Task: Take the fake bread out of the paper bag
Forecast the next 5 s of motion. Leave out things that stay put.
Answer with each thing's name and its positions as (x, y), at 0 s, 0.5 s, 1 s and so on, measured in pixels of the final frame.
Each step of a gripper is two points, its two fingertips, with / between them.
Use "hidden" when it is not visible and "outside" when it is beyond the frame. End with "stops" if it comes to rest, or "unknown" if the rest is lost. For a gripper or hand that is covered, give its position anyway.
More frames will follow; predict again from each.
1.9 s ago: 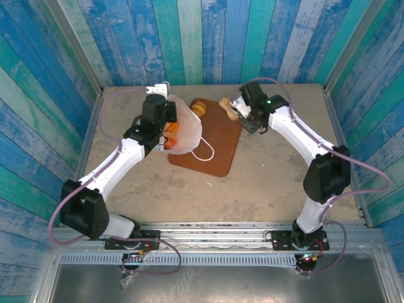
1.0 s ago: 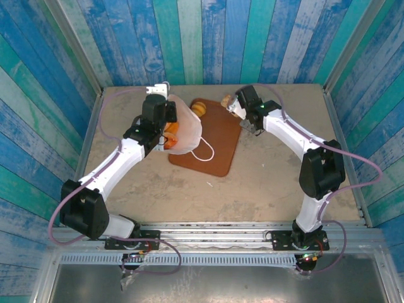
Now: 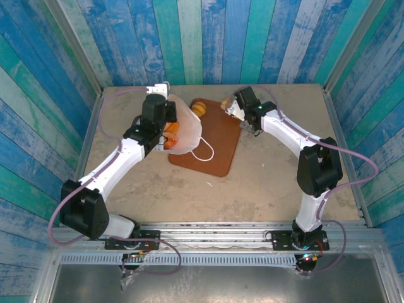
white-tipped metal tongs: (244, 118) (243, 119) (242, 121) (242, 121) (245, 117) (243, 114) (217, 128) (204, 144) (199, 148) (195, 146) (189, 142)
robot's left gripper: (167, 101)/(167, 101) (167, 101)/(167, 101) (167, 101)/(167, 101) (167, 101)/(167, 101) (167, 101)/(167, 101) (167, 101)/(167, 101) (170, 101)/(170, 101) (172, 102)/(172, 102) (173, 104)/(173, 104) stops
robot's right gripper: (251, 120)/(254, 116) (252, 122)/(254, 117) (251, 126)/(254, 119) (250, 128)/(254, 121) (250, 122)/(255, 115) (248, 113)/(255, 108) (221, 136)/(228, 130) (210, 155)/(217, 149) (206, 158)/(213, 151) (203, 152)/(208, 144) (196, 150)/(200, 143)

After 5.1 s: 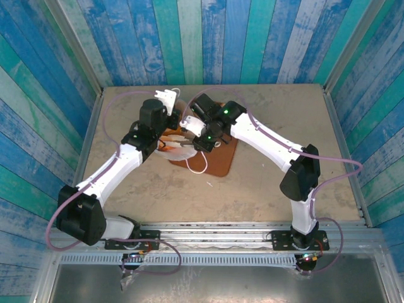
paper bag: (174, 132) (174, 131) (173, 129) (172, 125) stops
red-orange triangular pastry: (165, 143) (167, 140) (174, 134) (181, 124) (198, 112) (222, 109) (218, 130) (221, 132) (221, 128) (222, 126) (224, 130)
white-tipped metal tongs: (189, 142) (192, 139) (201, 136) (212, 133) (230, 128) (249, 124) (243, 134) (244, 132) (244, 127) (245, 126) (250, 126)
robot's left gripper: (174, 105)/(174, 105) (172, 105)/(172, 105) (169, 103)/(169, 103) (162, 100)/(162, 100) stops
robot's right gripper: (196, 149)/(200, 143) (199, 146)/(202, 141) (209, 142)/(212, 137) (217, 143)/(221, 138) (239, 134)/(244, 129) (252, 132)/(257, 129) (245, 141)/(249, 139) (247, 137)/(252, 136) (247, 130)/(251, 129) (247, 133)/(253, 131) (251, 133)/(258, 130)

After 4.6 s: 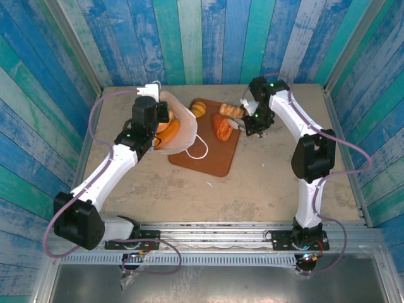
paper bag: (170, 125) (170, 125) (170, 125) (170, 125) (170, 125) (170, 125) (170, 125) (169, 127) (169, 128) (168, 129) (168, 133)
white-tipped metal tongs: (246, 128) (250, 127) (246, 130) (226, 138) (230, 139) (233, 136) (233, 131) (233, 128) (223, 135) (205, 144) (193, 150)
robot's left gripper: (159, 100)/(159, 100) (159, 100)/(159, 100) (159, 100)/(159, 100) (159, 100)/(159, 100) (159, 100)/(159, 100) (159, 100)/(159, 100) (159, 100)/(160, 100) (162, 103)/(162, 103) (163, 104)/(163, 104) (163, 104)/(163, 104) (167, 109)/(167, 109)
robot's right gripper: (248, 135)/(254, 133) (252, 132)/(259, 129) (246, 136)/(251, 134) (227, 145)/(231, 142) (232, 144)/(236, 142) (234, 143)/(239, 141) (232, 142)/(237, 140) (238, 134)/(244, 131) (226, 144)/(233, 141) (205, 155)/(212, 152) (196, 158)/(203, 155)

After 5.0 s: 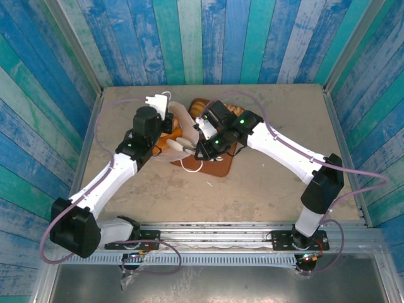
paper bag: (168, 133) (166, 138) stops
white-tipped metal tongs: (193, 150) (186, 147) (181, 144) (181, 144) (179, 143) (178, 140) (178, 138) (177, 138) (179, 142) (180, 143) (184, 145)
robot's right gripper: (196, 158)/(203, 155) (188, 153)/(197, 150) (184, 151)/(193, 150) (183, 152)/(193, 151) (180, 150)/(189, 149) (179, 148)/(188, 147) (179, 146)/(188, 145) (178, 144)/(187, 143) (181, 150)/(189, 149) (182, 152)/(188, 151) (184, 151)/(190, 150)

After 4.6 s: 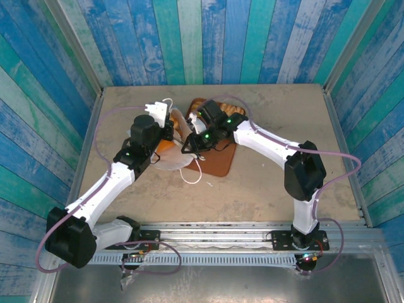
white-tipped metal tongs: (181, 144) (185, 145) (188, 145) (191, 144) (188, 141) (189, 145) (188, 149) (184, 152) (183, 151) (186, 146) (193, 140)
robot's left gripper: (169, 114)/(169, 114) (166, 113)/(166, 113) (162, 109)/(162, 109) stops
robot's right gripper: (183, 152)/(188, 151) (185, 151)/(190, 150) (191, 153)/(195, 152) (193, 153)/(201, 152) (189, 147)/(196, 144) (193, 151)/(200, 147) (194, 158)/(202, 152) (192, 161)/(198, 154) (191, 163)/(198, 156) (194, 157)/(199, 151) (194, 153)/(199, 148)

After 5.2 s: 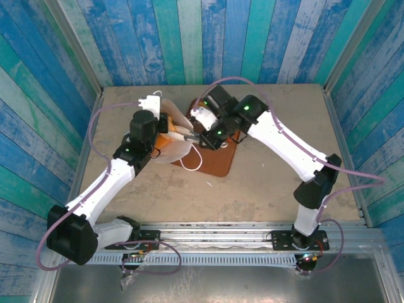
round sesame bread: (167, 129) (181, 122) (199, 125) (209, 138) (212, 148) (213, 149) (214, 147) (220, 146) stops
white-tipped metal tongs: (196, 137) (213, 135) (229, 139) (234, 147) (235, 152) (236, 150) (237, 147) (242, 143) (234, 147) (234, 157) (239, 160)
robot's left gripper: (158, 107)/(158, 107) (151, 104)/(151, 104) stops
robot's right gripper: (200, 146)/(205, 141) (220, 146)/(224, 142) (239, 145)/(243, 142) (238, 154)/(243, 153) (237, 159)/(242, 158) (240, 156)/(246, 156) (242, 153)/(250, 152) (245, 150)/(253, 148) (237, 154)/(243, 152) (235, 163)/(241, 161) (240, 166)/(246, 164)

